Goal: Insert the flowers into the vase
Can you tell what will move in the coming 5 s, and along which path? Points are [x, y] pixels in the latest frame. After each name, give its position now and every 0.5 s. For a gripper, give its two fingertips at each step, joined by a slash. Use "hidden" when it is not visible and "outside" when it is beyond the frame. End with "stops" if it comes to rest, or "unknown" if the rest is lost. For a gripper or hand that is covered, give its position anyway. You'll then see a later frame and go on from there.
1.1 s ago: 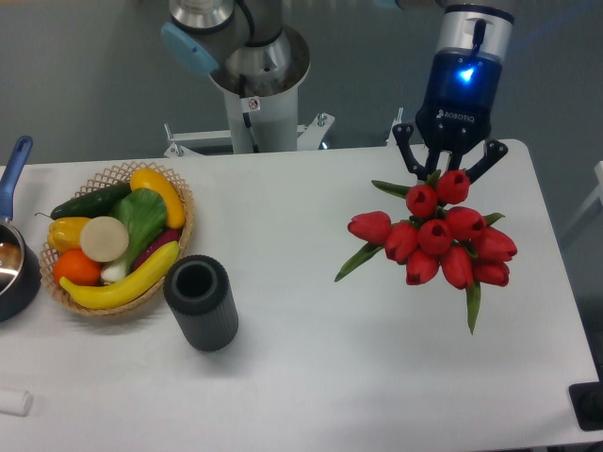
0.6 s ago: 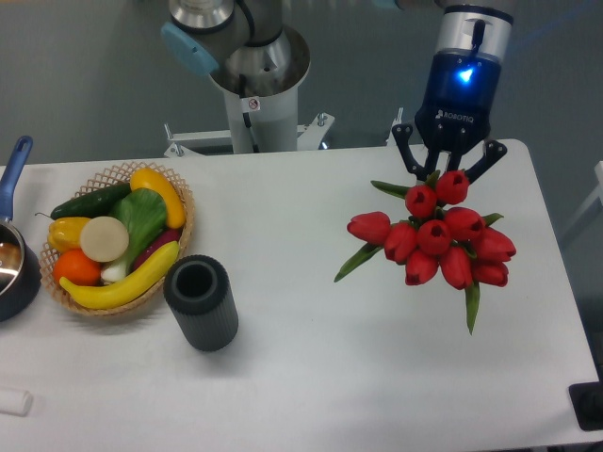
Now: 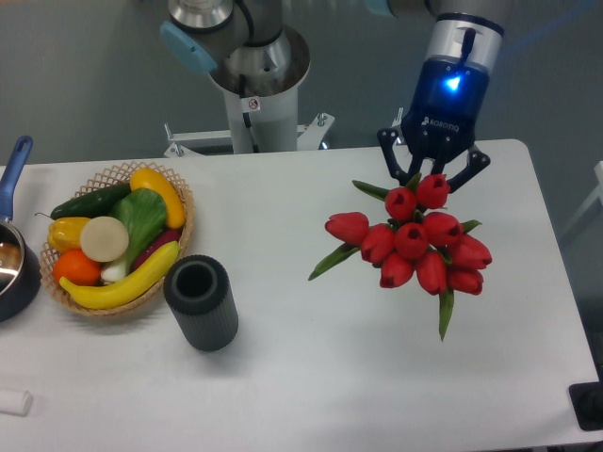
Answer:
red tulip bouquet: [414, 243] [345, 262] [220, 241] [133, 213] [107, 211] [107, 221] [101, 240] [108, 251] [124, 265] [140, 278] [147, 280]
gripper: [416, 223]/[403, 219] [370, 249]/[356, 244] [259, 245]/[247, 236] [171, 234]/[162, 223] [156, 238]/[148, 226] [156, 245]/[148, 234] [149, 260]/[142, 248] [152, 266]/[145, 255] [157, 275]/[150, 263] [175, 286]/[168, 274] [181, 286]/[173, 273]

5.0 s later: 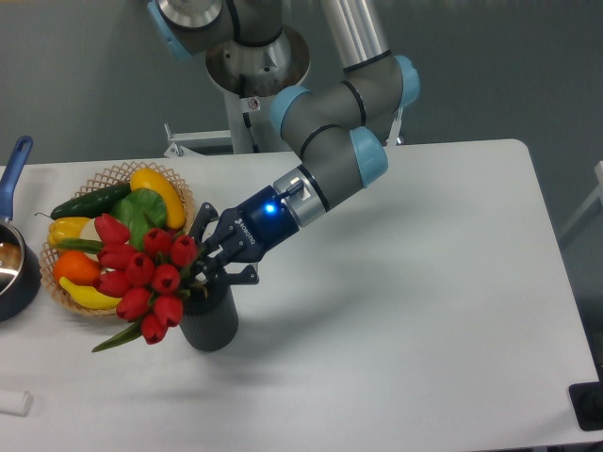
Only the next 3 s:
red tulip bouquet: [147, 280] [147, 282] [162, 281] [170, 281] stops
gripper: [181, 286]/[173, 273] [182, 288]/[173, 273] [194, 298]/[172, 264] [219, 304]/[186, 256] [270, 280]/[229, 241] [382, 224]/[330, 207] [435, 147]/[384, 125]

